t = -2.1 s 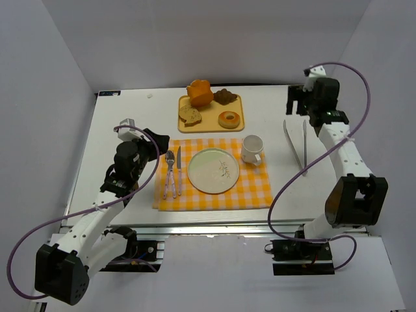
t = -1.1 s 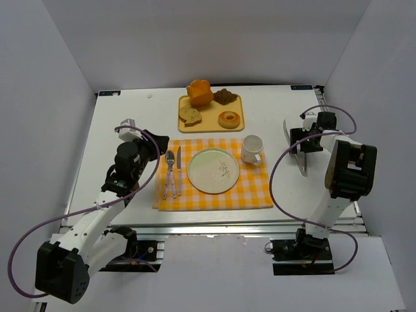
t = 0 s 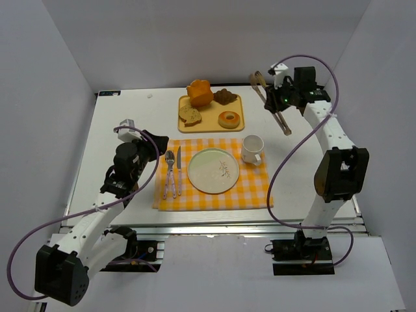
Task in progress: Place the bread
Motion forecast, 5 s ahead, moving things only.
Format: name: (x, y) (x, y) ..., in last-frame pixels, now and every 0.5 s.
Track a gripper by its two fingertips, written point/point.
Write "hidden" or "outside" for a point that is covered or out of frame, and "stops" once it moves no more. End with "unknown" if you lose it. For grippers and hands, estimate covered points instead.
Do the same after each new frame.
metal tongs: (270, 103) (251, 102) (252, 110) (251, 114) (252, 114) (252, 106) (247, 101) (245, 80) (230, 73) (219, 81) (210, 89)
robot's left gripper: (158, 140)/(167, 136) (155, 140)/(165, 136) (155, 140)/(165, 136) (155, 141)/(165, 137) (155, 141)/(165, 137) (155, 140)/(165, 136) (156, 140)/(166, 136) (179, 130)/(185, 128) (198, 115)/(206, 113) (205, 112)/(209, 114) (210, 115)/(213, 117)
robot's right gripper: (265, 107)/(272, 102) (244, 111)/(250, 104) (251, 117)/(254, 108) (255, 117)/(258, 108) (256, 119)/(259, 108) (251, 110)/(254, 102) (245, 104)/(248, 99) (239, 80)/(242, 78) (221, 84)/(222, 83) (217, 87)/(217, 87) (207, 95)/(207, 95)

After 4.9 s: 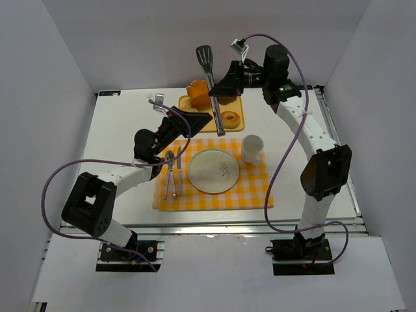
metal tongs: (211, 88) (209, 90) (208, 92) (209, 92) (209, 92) (209, 91) (209, 88) (207, 88) (217, 96) (218, 114) (215, 123)
robot's left gripper: (209, 114)/(211, 117) (214, 116)/(215, 118) (217, 117)/(217, 118) (218, 117)/(218, 118) (218, 116)/(218, 117) (217, 116)/(218, 116) (207, 115)/(211, 120) (176, 116)/(187, 119) (153, 127)/(171, 125) (134, 140)/(155, 133) (136, 140)/(156, 132)
robot's right gripper: (208, 93)/(208, 93) (206, 96)/(206, 95) (205, 99)/(205, 98) (207, 103)/(207, 102) (209, 111)/(209, 110) (209, 110)/(209, 110) (211, 105)/(212, 104) (214, 102)/(217, 99) (222, 107)/(226, 103) (219, 131)/(221, 124) (221, 128)/(222, 121)

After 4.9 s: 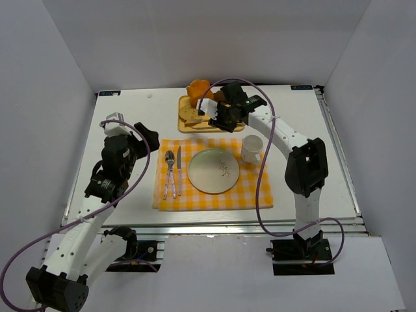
metal tongs: (216, 123) (213, 124) (212, 124) (212, 125) (212, 125) (214, 128) (225, 153) (234, 169) (235, 171) (270, 124) (294, 130)
seeded bread slice: (190, 116) (190, 116) (189, 115) (189, 115) (188, 114) (187, 117) (201, 144) (210, 162) (211, 165) stops
orange bread loaf: (200, 93) (200, 93) (200, 93) (200, 93) (199, 93) (195, 93) (189, 94) (186, 95) stops
robot's left gripper: (135, 140)/(156, 132) (137, 140)/(157, 131) (137, 140)/(157, 131) (138, 139)/(157, 130) (138, 139)/(157, 129) (138, 138)/(156, 128) (139, 138)/(158, 128) (139, 138)/(158, 128) (139, 137)/(158, 128) (144, 135)/(162, 126) (146, 135)/(164, 126)
robot's right gripper: (221, 129)/(222, 122) (218, 126)/(220, 118) (215, 127)/(216, 119) (217, 127)/(218, 119) (218, 127)/(218, 123) (221, 130)/(222, 126) (241, 161)/(241, 157) (249, 172)/(249, 167) (249, 175)/(249, 167) (276, 124)/(279, 122) (292, 147)/(302, 146)

